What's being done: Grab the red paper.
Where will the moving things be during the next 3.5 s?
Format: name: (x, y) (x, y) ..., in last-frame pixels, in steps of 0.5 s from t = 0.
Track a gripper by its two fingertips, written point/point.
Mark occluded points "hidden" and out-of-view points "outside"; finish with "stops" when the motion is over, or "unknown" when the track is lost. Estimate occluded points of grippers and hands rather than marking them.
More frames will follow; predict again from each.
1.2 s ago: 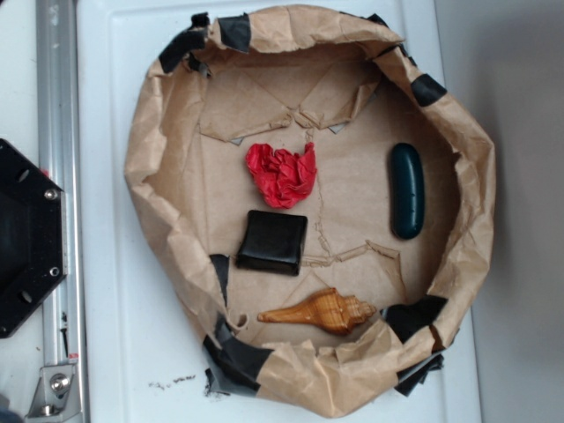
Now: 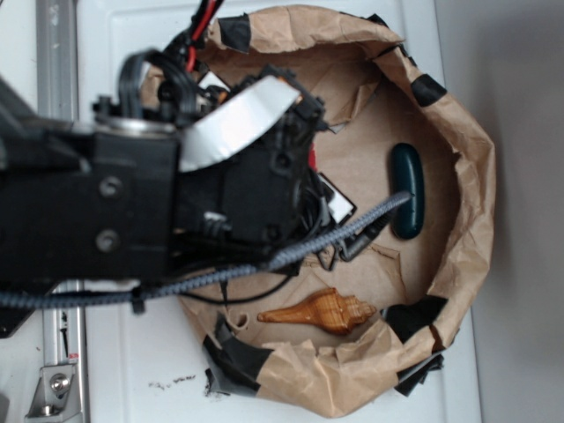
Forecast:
black robot gripper: (222, 104)/(328, 204) (230, 115)/(323, 206) (238, 126)/(318, 208) (246, 137)/(312, 208) (253, 146)/(303, 198) (261, 155)/(294, 188) (299, 171)/(330, 202) (335, 185)/(368, 219)

